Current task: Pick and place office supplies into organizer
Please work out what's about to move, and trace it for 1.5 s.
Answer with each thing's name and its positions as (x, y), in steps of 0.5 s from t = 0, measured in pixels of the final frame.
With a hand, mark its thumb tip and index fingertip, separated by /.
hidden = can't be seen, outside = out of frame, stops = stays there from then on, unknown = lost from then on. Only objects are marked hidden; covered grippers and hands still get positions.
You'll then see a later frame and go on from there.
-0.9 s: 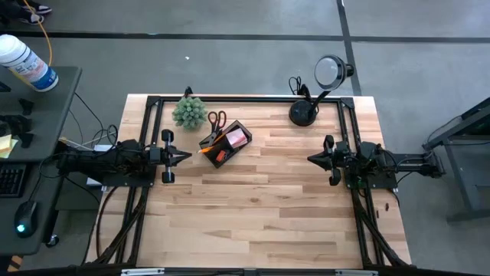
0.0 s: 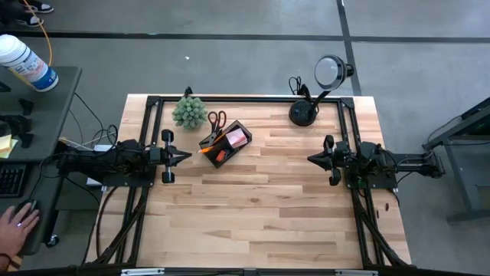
black computer mouse: (24, 218) (0, 227) (7, 222) (9, 226)
human hand: (13, 207)/(30, 204) (0, 219)/(0, 215) (0, 217)/(14, 209) (2, 217)/(16, 212)

